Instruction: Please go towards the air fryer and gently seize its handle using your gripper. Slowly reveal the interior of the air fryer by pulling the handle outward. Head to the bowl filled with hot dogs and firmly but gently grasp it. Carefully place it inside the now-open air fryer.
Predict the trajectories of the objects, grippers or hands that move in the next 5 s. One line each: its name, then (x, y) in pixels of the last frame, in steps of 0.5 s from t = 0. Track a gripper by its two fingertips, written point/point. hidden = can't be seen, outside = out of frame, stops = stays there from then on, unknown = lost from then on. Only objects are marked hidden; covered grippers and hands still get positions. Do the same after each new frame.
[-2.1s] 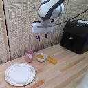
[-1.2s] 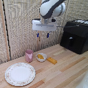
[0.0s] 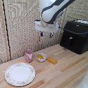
gripper: (50, 37)/(43, 36) (51, 37)/(44, 35) (52, 38)/(46, 35) (56, 40)/(50, 37) (61, 39)/(55, 37) (65, 40)/(60, 38) (68, 41)/(63, 39) (72, 43)/(67, 40) (73, 44)/(68, 41) (72, 43)/(69, 42) (72, 43)/(69, 42)

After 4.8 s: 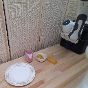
black air fryer drawer: (76, 41) (76, 41) (76, 41) (75, 41) (74, 42) (73, 42) (71, 43) (70, 44) (69, 44) (68, 46) (68, 46)
gripper: (72, 43)/(69, 42) (72, 43)/(69, 42) (72, 43)/(69, 42) (71, 43)/(69, 43) (70, 44)/(68, 43) (69, 44)/(66, 43) (66, 44)/(64, 43) (63, 44)/(61, 43) (63, 45)/(60, 45) (61, 48)/(59, 47) (61, 48)/(58, 47)

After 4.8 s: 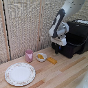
gripper: (61, 48)/(58, 47) (61, 48)/(57, 47) (61, 43)/(56, 42) (60, 38)/(54, 38) (59, 38)/(52, 38) (58, 41)/(50, 42) (55, 46)/(47, 46) (54, 51)/(46, 51) (53, 55)/(45, 54) (51, 56)/(43, 56) (51, 56)/(43, 55)

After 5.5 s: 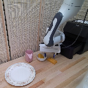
small white bowl with hot dog: (42, 57) (43, 56) (44, 56) (43, 54) (44, 46) (47, 37) (53, 33) (60, 33) (68, 34) (66, 39) (65, 43)
gripper: (54, 56)/(47, 56) (53, 58)/(47, 58) (50, 57)/(48, 57) (49, 54)/(48, 54) (50, 46)/(49, 46) (51, 38)/(50, 38) (60, 31)/(60, 31) (70, 31)/(70, 30) (73, 35)/(73, 35) (72, 41)/(72, 41) (71, 45)/(70, 45)

